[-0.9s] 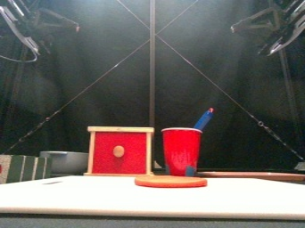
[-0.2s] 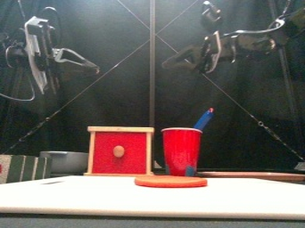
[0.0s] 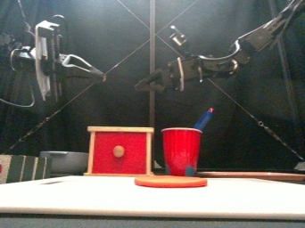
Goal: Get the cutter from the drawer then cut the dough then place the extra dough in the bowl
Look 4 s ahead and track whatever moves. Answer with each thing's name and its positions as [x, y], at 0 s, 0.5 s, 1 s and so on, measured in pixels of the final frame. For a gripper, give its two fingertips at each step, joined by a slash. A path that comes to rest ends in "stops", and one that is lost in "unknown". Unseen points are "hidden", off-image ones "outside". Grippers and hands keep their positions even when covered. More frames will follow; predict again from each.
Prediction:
red drawer with wooden knob: [120, 153] [120, 153] [120, 153] [120, 153] [120, 153] [120, 153] [118, 152] [113, 151] [111, 151]
left gripper: [105, 76]/[104, 79] [116, 107]/[113, 110] [121, 129]/[132, 113] [119, 143]/[131, 127] [118, 157]/[131, 140] [118, 163]/[129, 149] [118, 161]/[127, 151] [113, 160]/[123, 150] [112, 160]/[121, 150]
right gripper: [134, 86]/[138, 89] [111, 122]/[116, 125] [110, 128]/[116, 130] [110, 128]/[115, 130] [109, 128]/[115, 130] stops

